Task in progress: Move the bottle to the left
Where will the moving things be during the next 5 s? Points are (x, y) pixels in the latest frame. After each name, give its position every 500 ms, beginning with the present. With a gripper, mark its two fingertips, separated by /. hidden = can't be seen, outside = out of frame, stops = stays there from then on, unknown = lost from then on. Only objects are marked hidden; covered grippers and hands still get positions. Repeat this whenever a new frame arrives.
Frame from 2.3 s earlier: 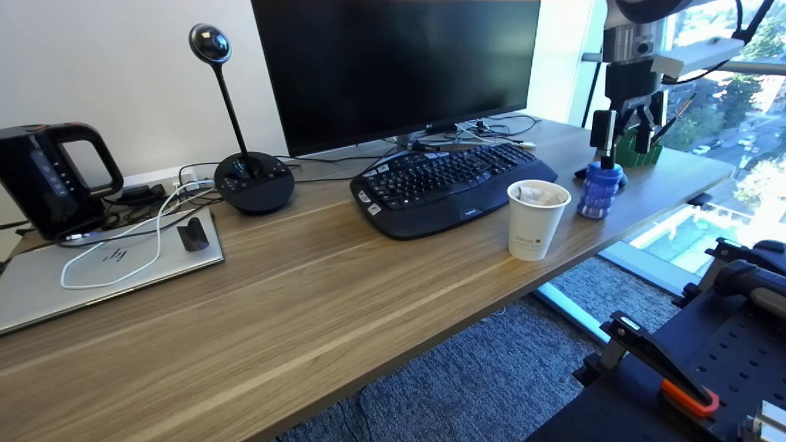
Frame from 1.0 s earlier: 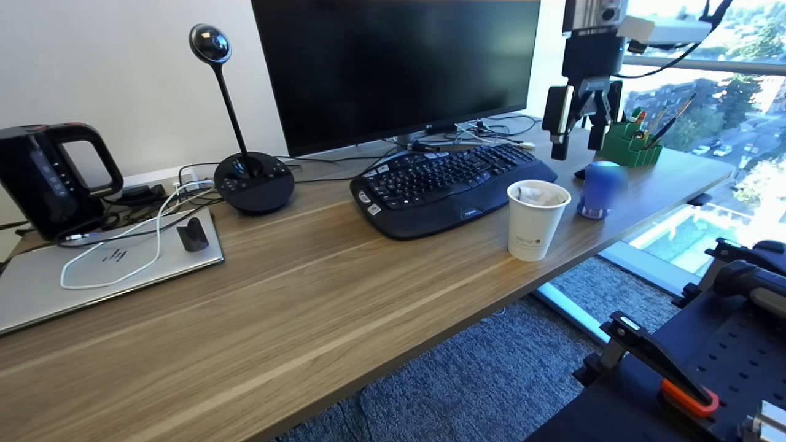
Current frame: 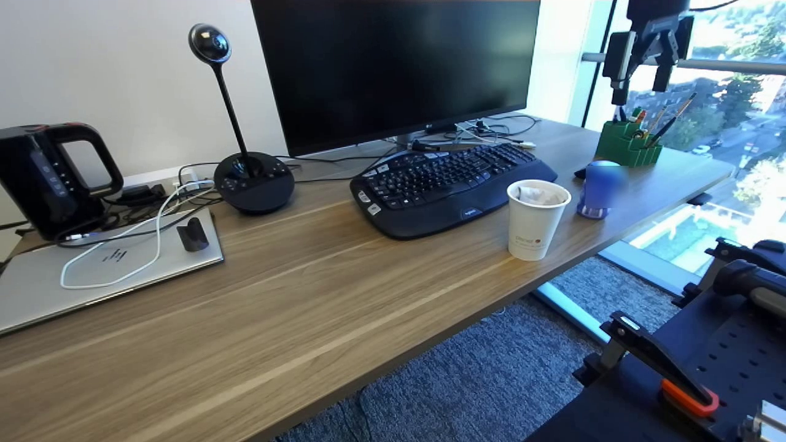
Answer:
gripper: (657, 92)/(620, 105) (657, 115)/(620, 129) (654, 121)/(618, 136) (643, 128)/(606, 141) (639, 129)/(603, 142) (638, 133)/(603, 147) (632, 138)/(597, 152) (631, 143)/(596, 157) (636, 152)/(604, 166) (615, 148)/(585, 163) (610, 143)/(580, 157)

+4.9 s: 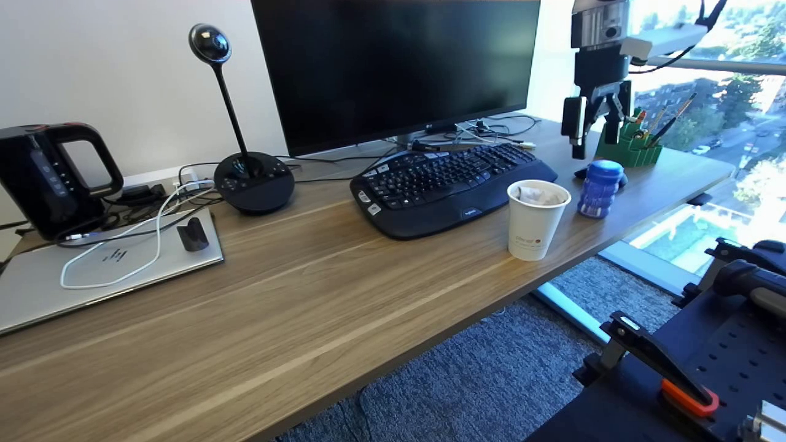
gripper: (610, 144)/(580, 158) (619, 121)/(585, 134) (657, 100)/(609, 116) (657, 109)/(615, 125) (654, 97)/(617, 109) (655, 96)/(619, 108) (655, 96)/(619, 108) (655, 97)/(619, 108) (654, 99)/(620, 110) (647, 99)/(616, 109) (641, 103)/(614, 112)

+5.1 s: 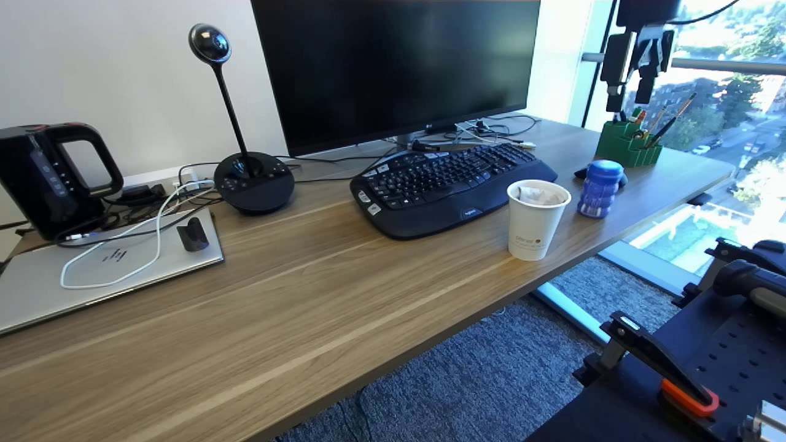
gripper: (641, 104)/(615, 112) (635, 105)/(608, 114) (638, 117)/(611, 127) (637, 127)/(611, 138) (637, 140)/(612, 151) (634, 141)/(610, 153) (628, 148)/(606, 162) (623, 154)/(602, 169) (623, 158)/(602, 173) (619, 166)/(607, 175) (616, 166)/(608, 172)

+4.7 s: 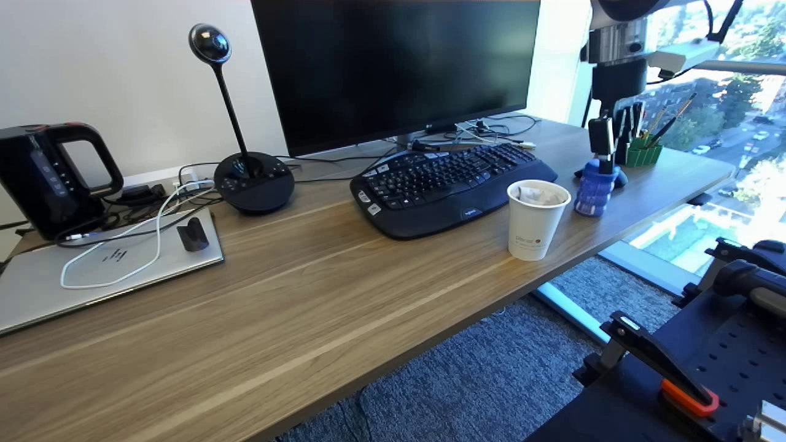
blue plastic bottle: (596, 188) (588, 186) (587, 185) (587, 185) (587, 185) (585, 183) (582, 183) stops
gripper: (618, 164)/(606, 173) (619, 166)/(606, 175) (622, 157)/(600, 172) (618, 158)/(595, 173) (609, 168)/(593, 178) (606, 168)/(592, 177) (603, 164)/(589, 173) (601, 158)/(588, 166) (601, 158)/(587, 166) (599, 157)/(586, 165) (595, 149)/(580, 158)

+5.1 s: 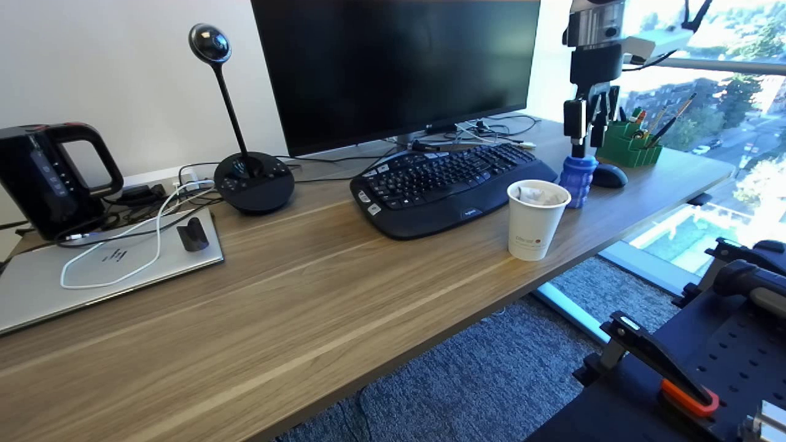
gripper: (595, 147)/(579, 157) (602, 140)/(577, 153) (611, 147)/(577, 160) (613, 147)/(577, 160) (612, 147)/(581, 159) (605, 132)/(577, 144) (607, 134)/(580, 145) (604, 144)/(579, 155) (602, 147)/(577, 159) stops

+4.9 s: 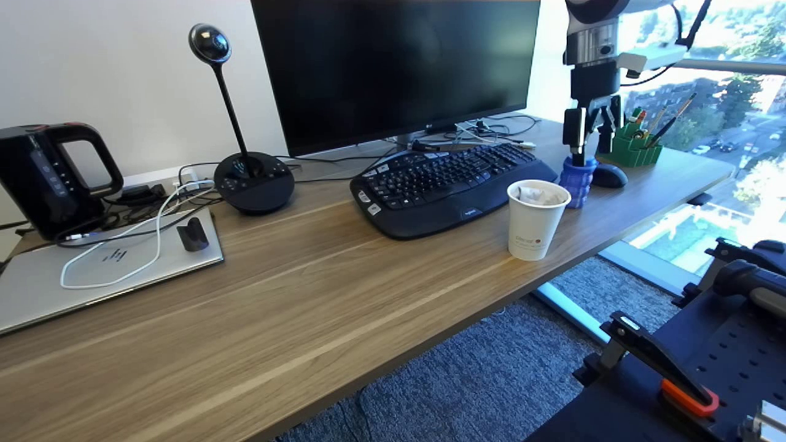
blue plastic bottle: (576, 182) (571, 179) (565, 177) stops
gripper: (604, 153)/(580, 166) (600, 159)/(584, 168) (593, 165)/(591, 167) (595, 164)/(589, 167) (591, 163)/(588, 165) (595, 154)/(577, 163) (598, 148)/(574, 161) (587, 140)/(563, 152) (581, 133)/(557, 145) (584, 136)/(560, 149) (584, 139)/(561, 151)

